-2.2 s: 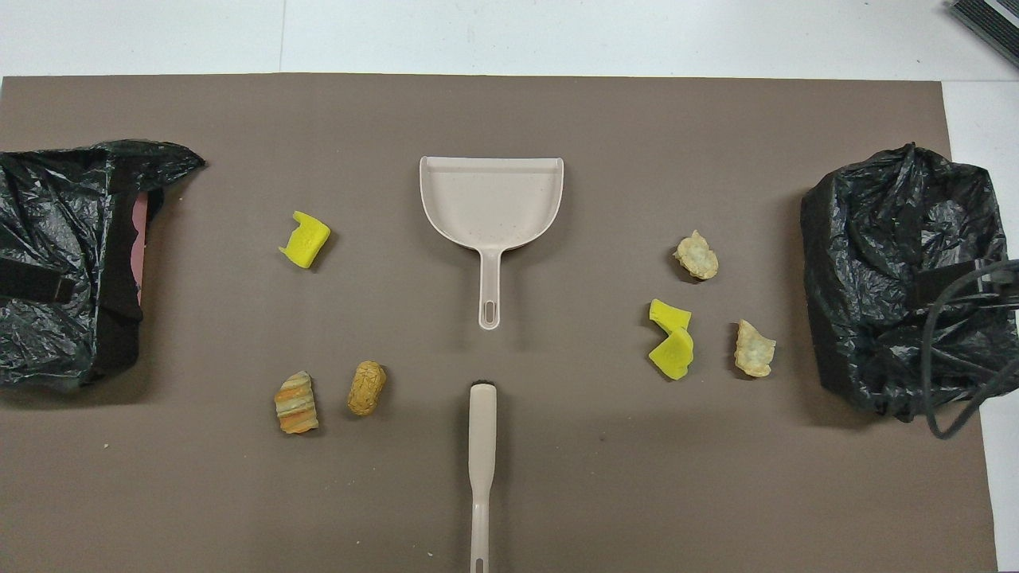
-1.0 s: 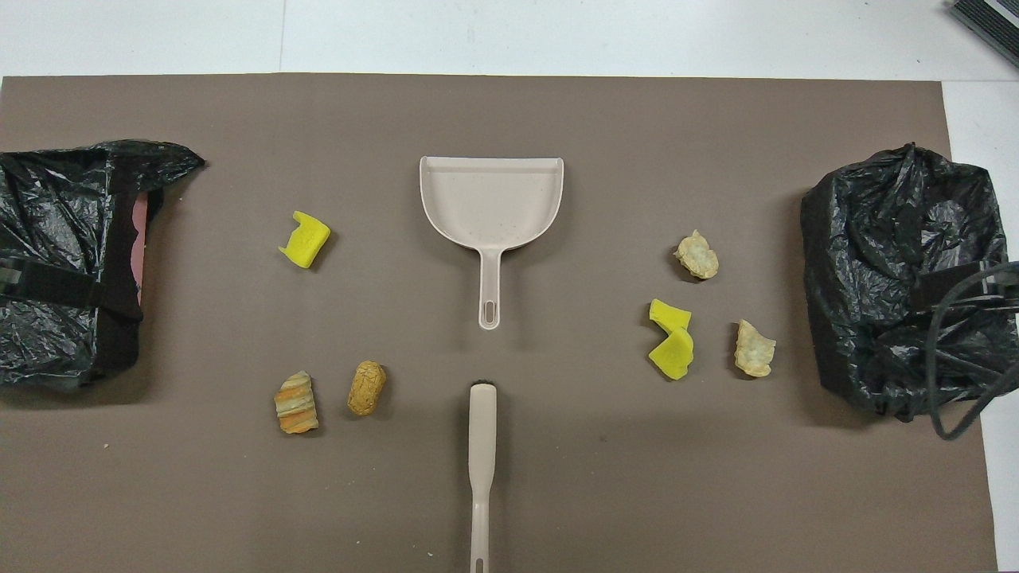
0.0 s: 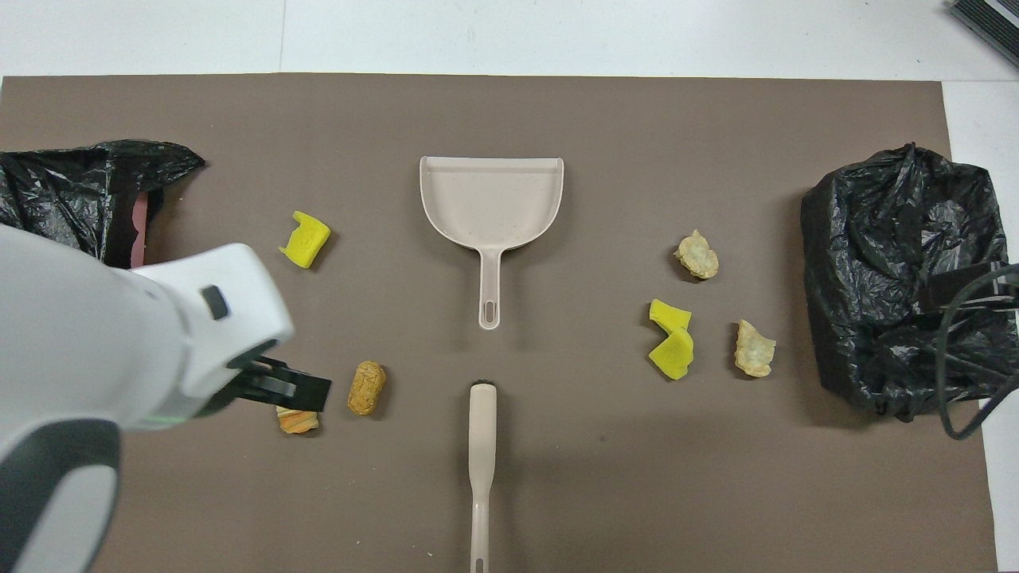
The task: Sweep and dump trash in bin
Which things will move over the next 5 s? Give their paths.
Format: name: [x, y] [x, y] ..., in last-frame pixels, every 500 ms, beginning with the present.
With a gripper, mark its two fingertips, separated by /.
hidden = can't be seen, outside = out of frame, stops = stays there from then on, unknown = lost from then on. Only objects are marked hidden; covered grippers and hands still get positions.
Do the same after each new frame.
beige dustpan: [490, 220] [490, 220] [490, 220] [490, 220] [490, 220] [491, 220] [494, 220] [505, 219] [516, 217] [553, 257] [549, 278]
beige hand brush: [481, 474] [481, 474] [481, 474] [481, 474] [481, 474] [473, 471] [459, 462] [378, 387] [262, 289] [220, 239] [223, 244]
robot's left gripper: [429, 449]/[350, 432] [495, 493]/[427, 481] [532, 517]/[469, 508] [519, 522]/[464, 513] [507, 528]/[465, 520] [489, 520]/[472, 516] [389, 451]/[370, 447] [258, 348]/[239, 345] [219, 296]/[201, 293] [215, 283]/[198, 281] [227, 291]/[210, 288]
robot's right gripper: [993, 300]/[905, 299] [867, 245]/[792, 251] [704, 238]/[635, 242] [574, 265]/[513, 262] [534, 278]/[476, 275] [515, 289]/[472, 288] [514, 287]/[494, 287] [521, 274]/[500, 279] [610, 267]/[594, 283] [649, 269]/[646, 290] [638, 290]/[641, 310]

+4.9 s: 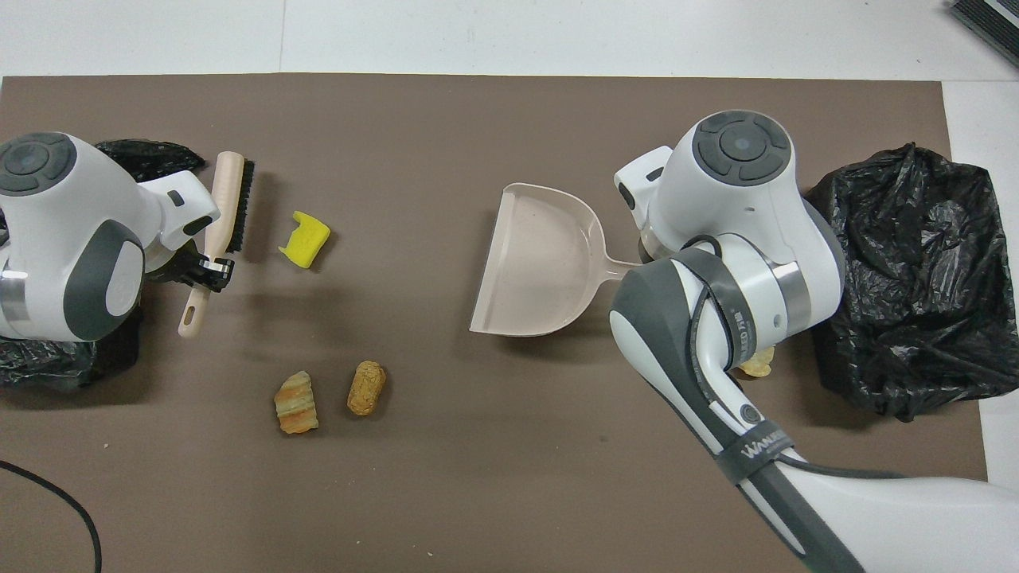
beige dustpan: [553, 264] [537, 326] [521, 336] [517, 325] [516, 323] [516, 323] [516, 323] [516, 323] [513, 322] [486, 319] [487, 315]
beige hand brush: [220, 240] [236, 256] [287, 300] [403, 358] [422, 360] [283, 394] [240, 430] [240, 455] [320, 425] [407, 408] [413, 394]
notched yellow sponge piece: [306, 239] [306, 239] [339, 262] [457, 314] [486, 317] [486, 317] [486, 317] [486, 317] [484, 315] [459, 311] [461, 306]
striped croissant piece: [296, 404] [296, 404] [296, 404] hidden hidden hidden [296, 404] [300, 402] [345, 382] [370, 364] [365, 358]
brown nugget: [366, 387] [366, 387] [366, 387] hidden hidden [366, 387] [366, 387] [367, 386] [380, 382] [400, 361] [393, 357]
robot's left gripper: [222, 290]/[205, 287] [251, 320]/[235, 316] [302, 363]/[286, 356] [422, 407]/[406, 403] [428, 399]/[410, 400] [296, 428]/[275, 433] [253, 483]/[234, 492] [291, 473]/[273, 481] [375, 449]/[359, 457] [437, 441]/[420, 447] [462, 410]/[445, 416]
robot's right gripper: [642, 287]/[645, 308] [610, 308]/[614, 328] [608, 310]/[609, 330] [606, 307]/[606, 327] [606, 307]/[606, 327] [606, 307]/[606, 327] [606, 308]/[606, 327] [606, 308]/[606, 328] [596, 309]/[596, 328] [579, 312]/[578, 332] [581, 313]/[580, 333]

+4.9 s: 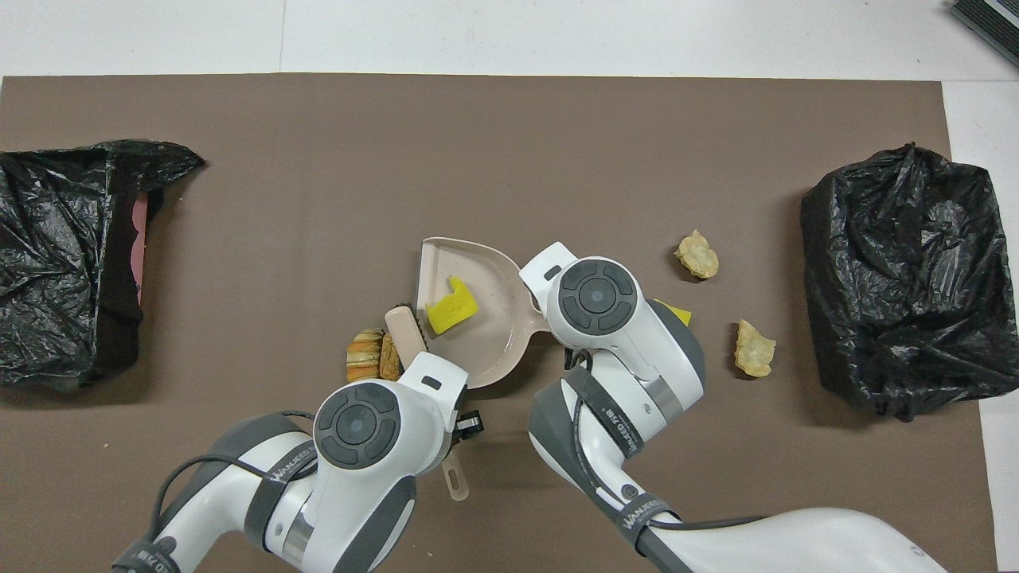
beige dustpan: [481, 314] [508, 319] [513, 328] [502, 333] [496, 336] [495, 336] [488, 319] [487, 296] [551, 272] [574, 273] [780, 279]
beige hand brush: [427, 399] [364, 375] [326, 398] [356, 407] [400, 406] [426, 384] [395, 381] [368, 390] [386, 416] [398, 427] [464, 510]
notched yellow sponge piece: [452, 306] [492, 307] [497, 317] [485, 322] [497, 314] [503, 312] [499, 296] [501, 276] [564, 250] [586, 250] [784, 254]
striped croissant piece: [365, 358] [365, 358] [363, 358] [386, 355] [418, 344] [442, 336] [432, 319] [429, 297] [489, 275] [512, 276] [711, 283]
brown nugget: [393, 357] [393, 357] [393, 357] [412, 349] [451, 335] [466, 326] [461, 308] [461, 285] [523, 263] [547, 263] [747, 265]
robot's left gripper: [469, 417]/[452, 423] [383, 407]/[365, 412] [336, 437]/[318, 442] [371, 442]/[354, 446] [447, 445]/[430, 448] [456, 420]/[438, 425] [415, 421]/[396, 426] [381, 436]/[361, 441] [419, 473]/[399, 476] [463, 550]/[445, 552] outside
robot's right gripper: [574, 314]/[573, 333] [608, 306]/[607, 326] [609, 311]/[610, 331] [594, 313]/[595, 333] [587, 312]/[589, 332] [587, 312]/[589, 332] [581, 304]/[581, 324] [586, 280]/[585, 300] [673, 263]/[675, 284] [823, 270]/[827, 293] [978, 270]/[984, 294]

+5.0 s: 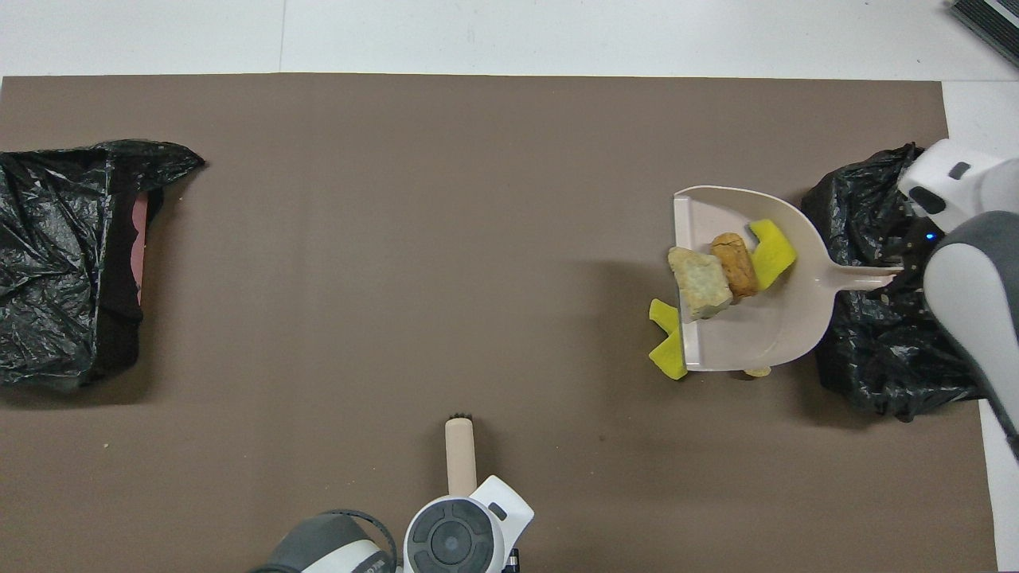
beige dustpan: [767, 279] [935, 286] [1011, 272] [1013, 265] [1013, 273] [1012, 271] [1014, 273] [1016, 279] [979, 283] [907, 277] [831, 249]
notched yellow sponge piece: [771, 253] [941, 262] hidden [1005, 258] [1006, 260] [1003, 261] [1001, 269] [978, 300] hidden [931, 341] hidden
striped croissant piece: [699, 282] [864, 292] [902, 299] [877, 303] [877, 304] [877, 304] [877, 304] [877, 304] hidden hidden [877, 304]
brown nugget: [734, 264] [900, 274] [982, 264] [969, 263] [933, 277] [917, 282] [917, 282] [917, 282] hidden hidden [917, 282]
robot's left gripper: outside outside [495, 570]/[451, 571] [464, 451]/[397, 447] [323, 332]/[247, 319] [112, 276]/[21, 254] [79, 265]/outside stops
robot's right gripper: [966, 268]/[972, 292] outside outside outside outside outside outside outside outside outside [937, 286]/[925, 307]

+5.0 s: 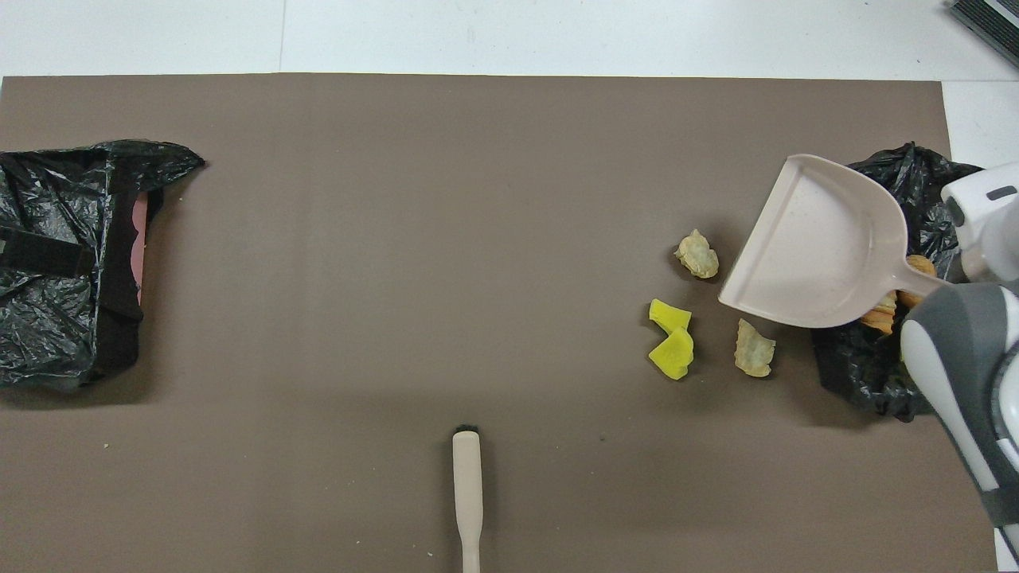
beige dustpan: [836, 251] [777, 221] [668, 231] [614, 237] [556, 242] [502, 244] stops
beige hand brush: [468, 516] [468, 516] [468, 516] [468, 516] [468, 516] [468, 516] [468, 516] [468, 516] [468, 516] [472, 516] [492, 514]
robot's left gripper: [79, 260]/outside [81, 261]/outside [78, 264]/outside [76, 265]/outside [73, 268]/outside [75, 268]/outside [150, 252]/[57, 232] [333, 223]/[254, 213] [483, 265]/[416, 259] [523, 310]/[462, 307] [514, 323]/[465, 318]
robot's right gripper: [947, 287]/[936, 308] [817, 294]/[798, 307] [693, 330]/[671, 333] [580, 336]/[558, 335] [514, 325]/[494, 323] [530, 326]/[471, 319] [548, 369]/[485, 362] [512, 489]/[448, 487] [514, 554]/[451, 556] [500, 559]/[471, 560] [500, 550]/[482, 549]

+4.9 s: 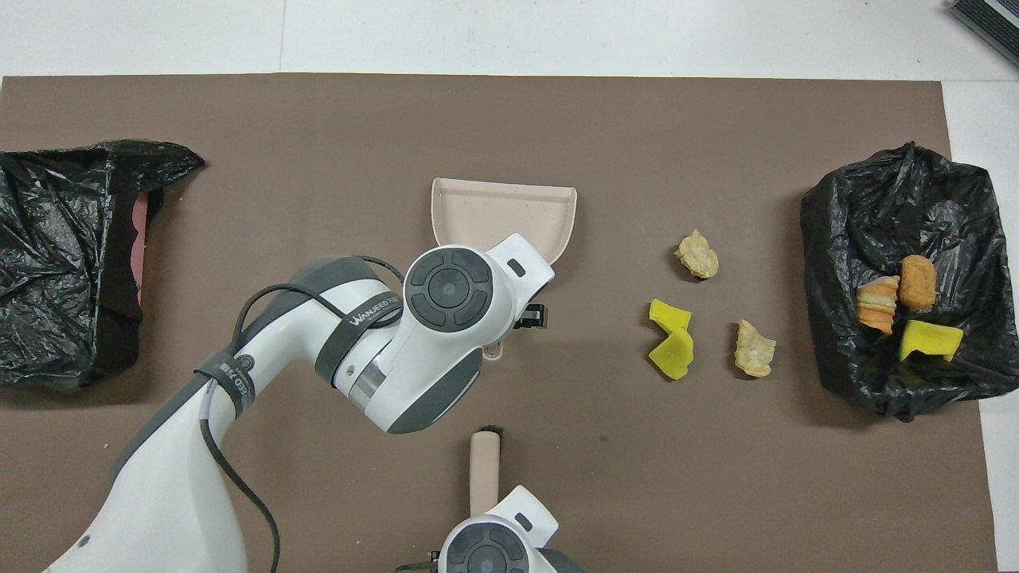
beige dustpan: [502, 244] [502, 244] [481, 236] [470, 249] [475, 286] [480, 304] [484, 312] stops
beige hand brush: [484, 517] [519, 503] [648, 425] [733, 374] [764, 372] [757, 382] [672, 382] [612, 383] [542, 394] [670, 335] [741, 298]
small yellow sponge piece: [669, 317] [669, 317] [686, 308] [697, 301] [699, 299] [678, 296] [624, 288] [584, 282] [560, 280] stops
yellow and green sponge piece: [672, 355] [672, 355] [700, 334] [718, 320] [720, 318] [689, 317] [612, 315] [560, 314] [485, 317] stops
pale bread wedge: [753, 350] [753, 350] hidden hidden hidden [721, 348] [642, 341] [585, 337] [504, 354] stops
robot's left gripper: [518, 323]/[463, 318] [500, 322]/[480, 320] [442, 304]/[423, 295] [393, 304]/[382, 286] [388, 330]/[382, 311] [386, 336]/[382, 317] [392, 344]/[388, 324] stops
robot's right gripper: [492, 554]/[475, 554] [560, 526]/[542, 522] [666, 445]/[648, 439] [756, 398]/[737, 396] [805, 411]/[785, 409] [770, 420]/[751, 417] [686, 401]/[670, 401] [588, 417]/[572, 417] [572, 416]/[555, 418] [707, 349]/[688, 351] [769, 313]/[752, 317]

